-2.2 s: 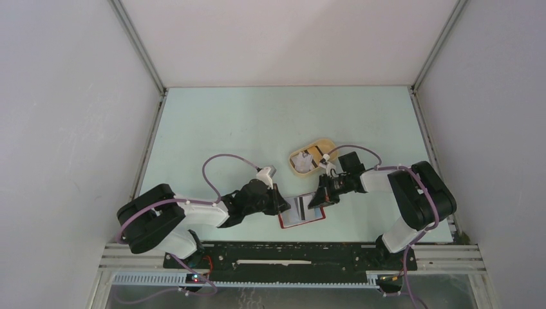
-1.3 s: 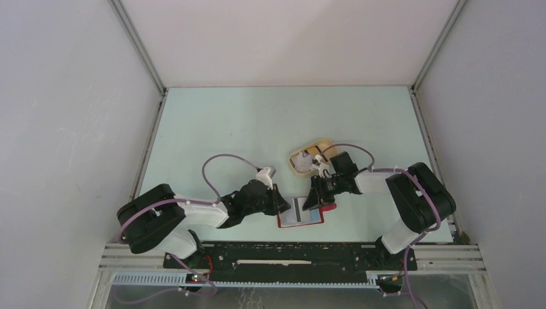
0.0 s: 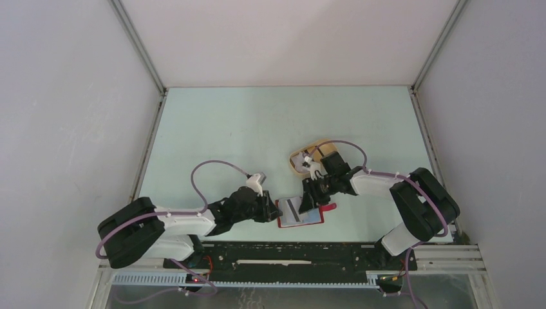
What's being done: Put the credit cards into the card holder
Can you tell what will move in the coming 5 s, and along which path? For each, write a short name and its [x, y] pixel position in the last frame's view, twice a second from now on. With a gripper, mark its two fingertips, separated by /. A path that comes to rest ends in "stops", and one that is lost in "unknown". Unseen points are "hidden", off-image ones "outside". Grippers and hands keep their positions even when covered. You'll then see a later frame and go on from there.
robot's left gripper: [278, 212]/[281, 213] [280, 213]/[282, 213] [281, 213]/[282, 213] [281, 213]/[282, 213] [278, 211]/[279, 211] [271, 196]/[277, 198] [252, 178]/[270, 185] [239, 155]/[263, 163] [233, 154]/[259, 159] [225, 151]/[251, 153] [224, 151]/[250, 153]
robot's right gripper: [299, 212]/[304, 210] [300, 216]/[305, 214] [297, 215]/[301, 213] [294, 214]/[298, 212] [294, 213]/[300, 207] [299, 204]/[304, 196] [321, 178]/[327, 164] [321, 157]/[328, 137] [306, 141]/[314, 132] [307, 149]/[315, 148] [307, 154]/[315, 153]

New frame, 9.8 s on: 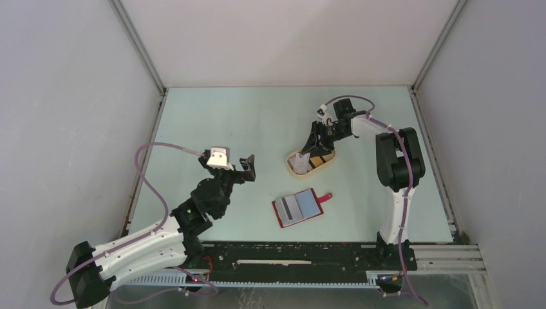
white credit card: [301, 163] [301, 163] [307, 160] [311, 156] [313, 153] [307, 173] [304, 185] stops
robot's left gripper: [226, 152]/[252, 154] [226, 152]/[252, 154] [226, 152]/[252, 154] [226, 153]/[252, 155] [244, 160]/[268, 166] [271, 166]/[284, 178] [279, 175]/[288, 190] [285, 179]/[293, 190] [290, 184]/[296, 192] [295, 183]/[298, 189] [296, 180]/[297, 182]
robot's right gripper: [302, 153]/[308, 156] [305, 155]/[306, 155] [311, 151]/[311, 151] [316, 146]/[316, 146] [319, 139]/[319, 139] [312, 165]/[312, 165] [307, 174]/[307, 174] stops

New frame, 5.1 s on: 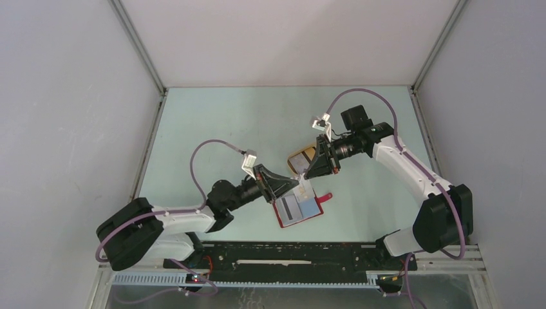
white credit card: [302, 189] [295, 193] [290, 200] [295, 204] stops
robot's left gripper: [298, 181]/[298, 181] [291, 187]/[291, 187] [286, 192]/[286, 192] [292, 196]/[292, 196] [290, 197]/[290, 197] [287, 196]/[287, 196] [289, 198]/[289, 198] stops
robot's right gripper: [304, 177]/[304, 177] [313, 183]/[315, 176] [314, 195]/[314, 195] [316, 202]/[316, 202] stops

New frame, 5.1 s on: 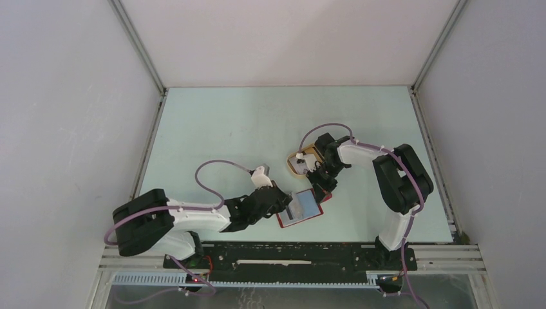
robot's right gripper: [317, 203]/[317, 203] [317, 203]/[317, 203] [317, 203]/[317, 203] [317, 203]/[317, 203] [317, 203]/[317, 203] [317, 203]/[317, 203] [317, 203]/[317, 203] [317, 203]/[317, 203] [315, 194]/[315, 194] [307, 199]/[307, 199] [308, 194]/[308, 194]

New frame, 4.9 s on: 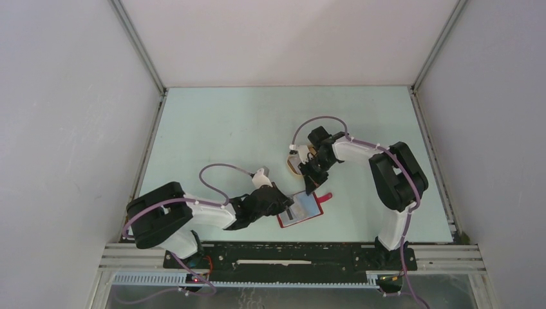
robot's right gripper: [307, 194]/[307, 194] [307, 194]/[307, 194] [308, 194]/[308, 194] [308, 194]/[308, 194] [308, 194]/[308, 194] [308, 194]/[308, 194] [305, 194]/[305, 194] [301, 190]/[301, 190] [300, 196]/[300, 196] [305, 200]/[305, 200] [296, 216]/[296, 216]

